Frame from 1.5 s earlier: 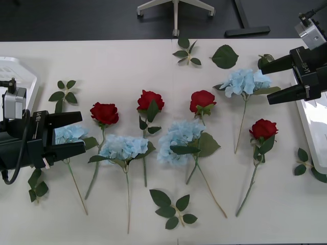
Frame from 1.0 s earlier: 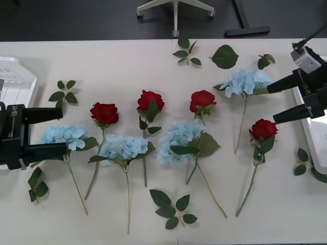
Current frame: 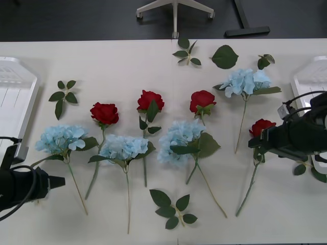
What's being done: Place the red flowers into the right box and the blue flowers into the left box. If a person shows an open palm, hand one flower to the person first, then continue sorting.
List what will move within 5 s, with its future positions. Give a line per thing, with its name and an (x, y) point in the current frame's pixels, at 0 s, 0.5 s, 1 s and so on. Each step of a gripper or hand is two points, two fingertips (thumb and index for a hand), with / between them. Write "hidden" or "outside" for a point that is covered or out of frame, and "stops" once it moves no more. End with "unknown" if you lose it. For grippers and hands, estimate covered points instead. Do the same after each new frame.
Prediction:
blue hydrangea: (66, 164) (66, 164) (66, 164) (66, 165) (59, 160) (35, 139) hidden hidden (1, 122) (1, 122) hidden
red rose: (258, 163) (258, 163) (258, 163) (258, 164) (259, 165) (269, 140) (326, 89) hidden (326, 110) hidden (326, 110)
robot's left gripper: (61, 183)/(34, 191) (72, 168)/(47, 179) (83, 166)/(57, 175) (78, 167)/(62, 171) (68, 169)/(68, 169) (21, 133)/(21, 133) outside outside outside (3, 87)/outside (64, 119)/(33, 120)
robot's right gripper: (252, 144)/(278, 153) (244, 148)/(270, 157) (246, 151)/(273, 159) (249, 153)/(274, 161) (257, 159)/(259, 160) (262, 129)/(262, 129) outside outside outside (295, 95)/(323, 88) (243, 107)/(271, 106)

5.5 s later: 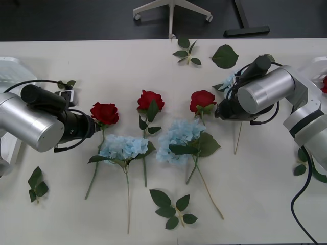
blue hydrangea: (246, 106) (241, 105) (247, 88) (217, 48) (205, 34) (194, 19) (187, 10) hidden hidden hidden hidden
red rose: (101, 146) (101, 146) (101, 146) (90, 144) stops
robot's left gripper: (98, 128)/(71, 131) (110, 132)/(84, 134) (109, 136)/(84, 137) (97, 136)/(96, 136) (98, 134)/(89, 134) (106, 133)/(80, 133) stops
robot's right gripper: (217, 115)/(242, 116) (229, 114)/(235, 115) (246, 101)/(247, 101) (219, 68)/(219, 68) (178, 66)/(178, 66) (176, 67)/(176, 67) outside outside outside outside outside

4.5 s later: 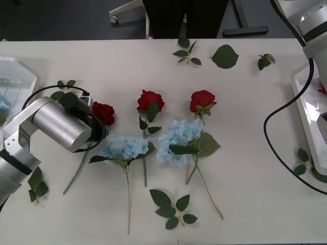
red rose: (90, 144) (90, 144) (90, 144) (90, 144) (90, 144) (87, 143) (100, 117) (117, 84) (138, 60) (168, 50) (179, 41)
red rose: (201, 133) (201, 133) (201, 133) (201, 133) (201, 133) (197, 133) (196, 132) (196, 130) (213, 120) (259, 98) (310, 84)
blue hydrangea: (191, 162) (191, 162) (191, 162) (191, 162) (191, 162) (191, 160) (191, 158) (191, 156) (192, 154) stops
robot's left gripper: (106, 133)/(79, 133) (106, 133)/(79, 133) (106, 133)/(79, 132) (105, 134)/(79, 134) (105, 136)/(81, 135) (95, 133)/(94, 133) (90, 129)/(90, 129) (95, 88)/(95, 87) (148, 52)/(148, 52) (171, 31)/(170, 32) (181, 23)/(181, 23)
robot's right gripper: outside outside (194, 83)/(216, 79) (208, 107)/(236, 104) (204, 123)/(231, 120) (198, 123)/(224, 121) (193, 123)/(219, 122) (201, 121)/(205, 121) (202, 118)/(202, 118) (253, 91)/(254, 91) outside

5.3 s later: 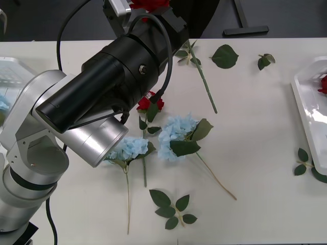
red rose: (180, 39) (180, 39) (180, 39) (180, 39) (180, 39) (180, 39) (180, 40) (180, 42) (181, 43) (195, 33) (216, 17)
human hand: outside outside outside outside outside outside outside (150, 53)/(165, 73) (146, 56)/(163, 79) (140, 55)/(159, 81) (136, 52)/(154, 79)
robot's left gripper: (180, 21)/(180, 21) (180, 21)/(180, 21) (180, 21)/(180, 21) (180, 21)/(180, 21) (180, 21)/(180, 21) (180, 21)/(180, 21) (181, 21)/(180, 21) (180, 21)/(180, 21) (179, 26)/(179, 27) (192, 18)/(175, 41) (197, 15)/(174, 46)
robot's right gripper: outside outside outside (322, 98)/outside (252, 99)/(248, 83) (209, 101)/(210, 87) (197, 99)/(197, 96) (196, 98)/(196, 98) (197, 100)/(197, 100) (197, 99)/(197, 99) (199, 85)/(199, 85)

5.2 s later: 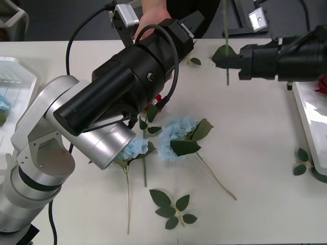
human hand: (134, 51)/(152, 79) (170, 21)/(183, 30) outside outside outside outside outside outside outside outside outside
robot's left gripper: (197, 15)/(174, 46) (198, 16)/(174, 46) (198, 16)/(175, 46) (198, 16)/(175, 46) (198, 16)/(175, 46) (199, 18)/(175, 48) (188, 56)/(167, 91) (140, 97)/(118, 105) (93, 138)/(85, 129) (112, 185)/(103, 181) (120, 194)/(105, 184)
robot's right gripper: (214, 63)/(215, 63) outside outside outside outside (189, 32)/(203, 10) (196, 98)/(210, 87) (208, 144)/(227, 128) (209, 171)/(228, 151) (187, 169)/(207, 153) (196, 159)/(198, 157)

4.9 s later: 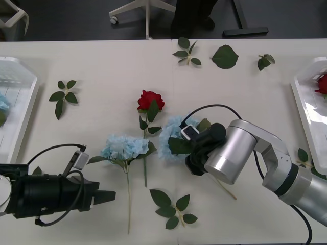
blue hydrangea: (194, 152) (192, 137) (172, 81) (151, 58) (146, 37) stops
blue hydrangea: (124, 175) (124, 175) (124, 175) (124, 175) (126, 174) (133, 171) (110, 146) (52, 100) hidden hidden hidden
robot's left gripper: (113, 195)/(99, 186) (148, 190)/(130, 184) (152, 187)/(133, 179) (152, 185)/(133, 177) (151, 183)/(133, 175) (143, 178)/(141, 177) (122, 160)/(122, 160) (28, 104)/(28, 104) outside outside outside
robot's right gripper: (194, 161)/(200, 157) (197, 144)/(197, 144) (177, 95)/(177, 95) (152, 74)/(152, 74) (146, 53)/(146, 53) (147, 52)/(147, 52) (147, 51)/(147, 51) (146, 51)/(147, 50) stops

